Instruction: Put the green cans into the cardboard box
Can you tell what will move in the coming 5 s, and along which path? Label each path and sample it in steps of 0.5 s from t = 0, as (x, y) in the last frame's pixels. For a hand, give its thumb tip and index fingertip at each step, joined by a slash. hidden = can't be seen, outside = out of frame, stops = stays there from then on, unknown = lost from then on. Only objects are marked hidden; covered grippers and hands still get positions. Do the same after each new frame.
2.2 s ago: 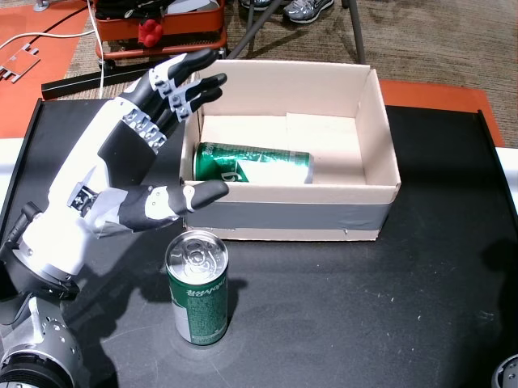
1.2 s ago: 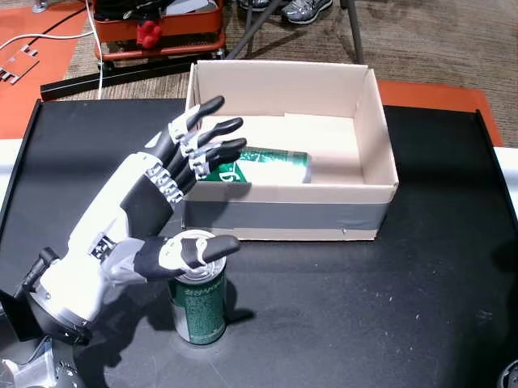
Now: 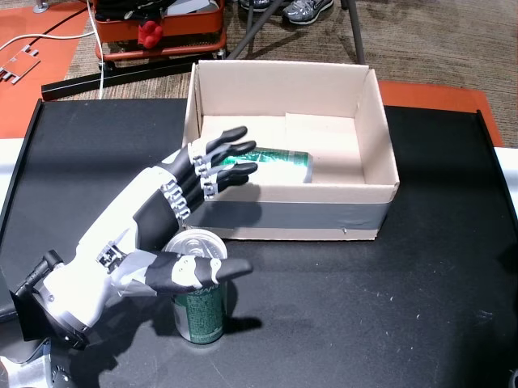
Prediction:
left robot hand: (252, 266)/(247, 129) (250, 272)/(248, 139) (246, 280)/(248, 145) (250, 284)/(254, 167) (251, 295)/(248, 185) (252, 296)/(247, 194) (252, 297)/(247, 206) (252, 299)/(247, 227) (252, 300)/(248, 248) (253, 296)/(245, 255) (255, 295)/(244, 261)

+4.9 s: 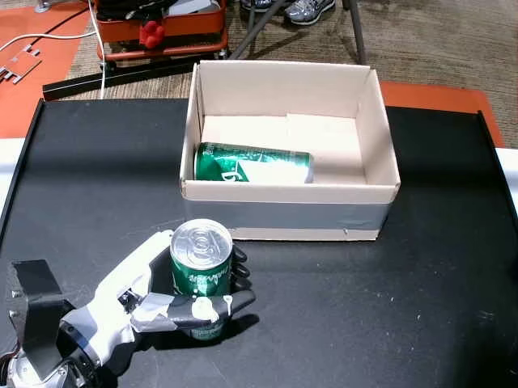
green soda can with Korean lettering: (202, 280) (195, 285) (195, 284) (195, 283) (194, 282) (197, 257) (207, 197) (216, 136) (231, 89) (255, 60) (267, 57)
left robot hand: (255, 295)/(246, 259) (255, 293)/(238, 272) (254, 287)/(237, 270) (254, 283)/(237, 268) (253, 280)/(237, 267) (256, 262)/(239, 246) (266, 220)/(249, 198) (276, 177)/(258, 150) (287, 139)/(269, 109) (299, 106)/(282, 79) (302, 102)/(289, 72)

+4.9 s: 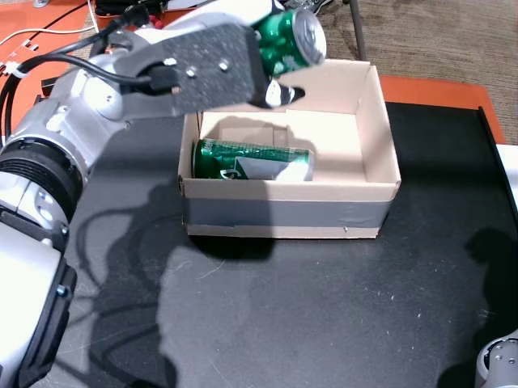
green soda can with Korean lettering: (268, 48) (264, 91) (273, 88) (266, 96) (267, 108) (277, 154) (311, 156) (309, 158) (305, 159) (316, 161) (326, 161)
green soda can with white label: (253, 162) (253, 163) (252, 163) (253, 163) (253, 166) (254, 179) (257, 185) (257, 185) (253, 186) (264, 187) (274, 187)
left robot hand: (304, 93)/(288, 68) (295, 139)/(291, 89) (304, 135)/(300, 85) (295, 145)/(294, 91) (294, 145)/(295, 89) (287, 145)/(302, 83) (286, 141)/(301, 78) (286, 141)/(304, 83) (282, 131)/(315, 82) (190, 86)/(207, 35) (50, 83)/(75, 6)

